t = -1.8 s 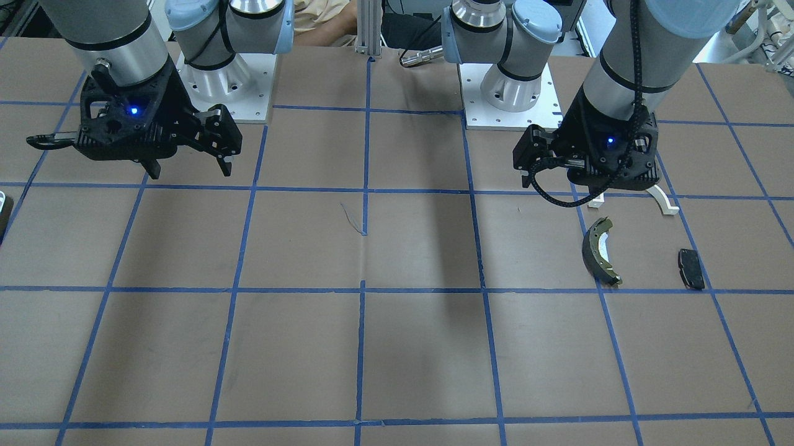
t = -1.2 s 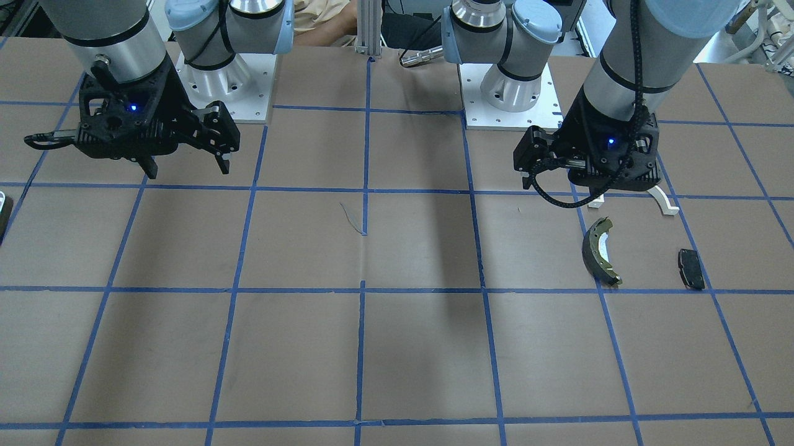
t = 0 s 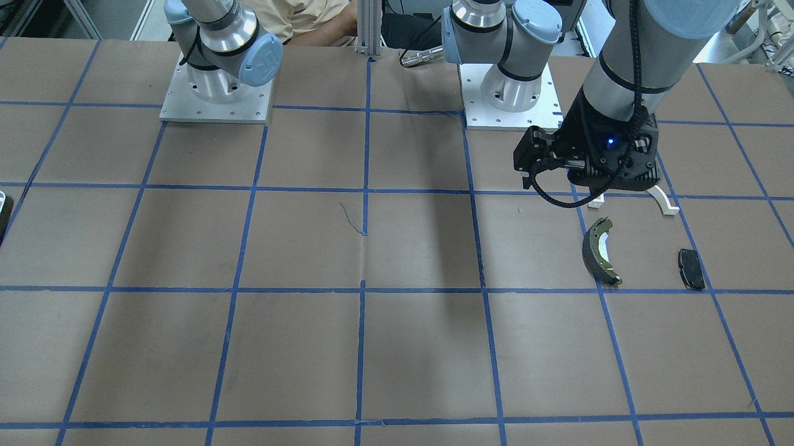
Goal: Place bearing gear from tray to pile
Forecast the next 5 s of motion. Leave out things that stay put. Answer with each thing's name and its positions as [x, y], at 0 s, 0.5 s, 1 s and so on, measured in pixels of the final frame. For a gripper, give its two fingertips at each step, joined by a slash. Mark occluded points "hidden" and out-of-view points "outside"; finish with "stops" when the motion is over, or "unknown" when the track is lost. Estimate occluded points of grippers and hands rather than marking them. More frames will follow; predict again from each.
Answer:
robot's right gripper: outside outside outside outside outside outside outside outside [179, 311]/[165, 311] [357, 268]/[345, 268] [411, 254]/[398, 254]

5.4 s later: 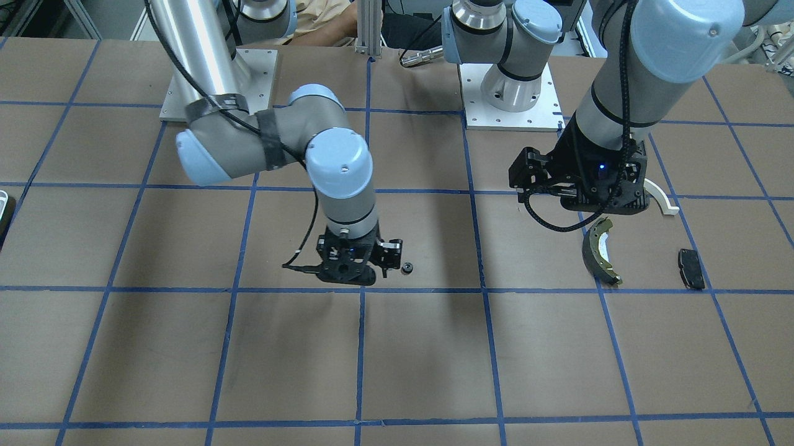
robot's left gripper: [576, 202]/[519, 198] [530, 215]/[478, 213] [464, 238]/[418, 235] [441, 258]/[397, 254] [428, 267]/[393, 263] [423, 265]/[394, 261] [416, 267]/[404, 265] [429, 271]/[416, 270] [519, 281]/[505, 280] [628, 259]/[614, 259] [654, 242]/[641, 241]
robot's right gripper: [380, 271]/[345, 269] [207, 287]/[153, 283] [29, 270]/outside outside outside outside outside outside outside outside outside

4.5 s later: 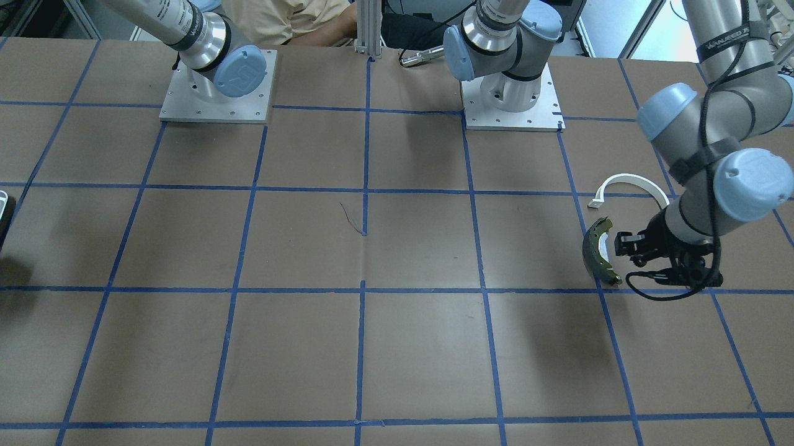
robot's left gripper: [634, 257]/[620, 257] [652, 241]/[640, 240] [641, 240]/[629, 239] [636, 241]/[625, 241] [633, 243]/[621, 242] [642, 244]/[616, 242] [667, 244]/[627, 241] [685, 246]/[639, 242] [568, 266]/[519, 262] [467, 269]/[420, 261] [435, 270]/[396, 261]
robot's right gripper: outside outside outside [29, 282]/[15, 282] [205, 299]/[193, 298] [361, 269]/[350, 267] [410, 254]/[399, 252] [393, 260]/[363, 258] [294, 237]/[240, 234] [249, 187]/[186, 184] [222, 169]/[154, 167]

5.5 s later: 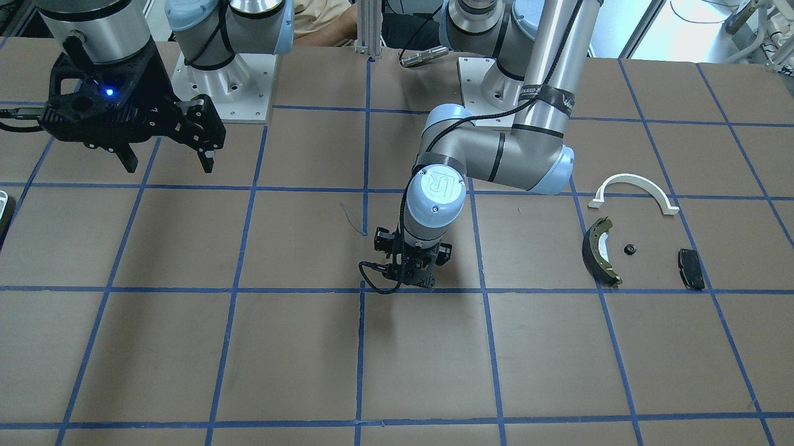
robot's left gripper: [422, 262]/[389, 254] [419, 259]/[389, 252] [417, 258]/[391, 252] [411, 256]/[398, 253] [413, 257]/[403, 255] [493, 275]/[482, 273] [635, 266]/[623, 265] [687, 243]/[677, 241] [678, 240]/[668, 239] [654, 244]/[645, 243] [646, 248]/[637, 246]

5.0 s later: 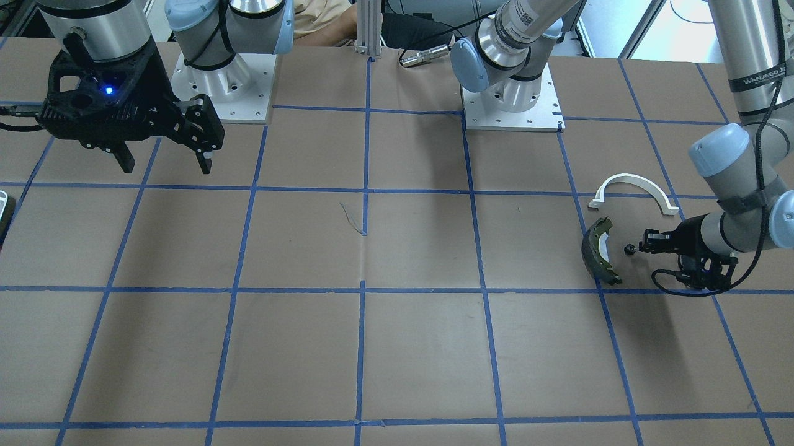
robot's left gripper: [646, 247]/[636, 246] [646, 249]/[637, 247] [647, 248]/[637, 246] [648, 246]/[639, 244] [643, 244]/[631, 241] [660, 246]/[633, 240] [700, 239]/[656, 238] [660, 235]/[603, 235] [603, 214]/[541, 210] [572, 190]/[514, 184] [563, 172]/[508, 166]
robot's right gripper: [206, 169]/[135, 168] [206, 170]/[136, 169] [206, 170]/[136, 170] [206, 172]/[136, 171] [207, 171]/[137, 171] [207, 172]/[137, 171] [206, 170]/[136, 170] [206, 170]/[136, 170] [203, 171]/[133, 170] [203, 170]/[132, 170] [219, 176]/[151, 178]

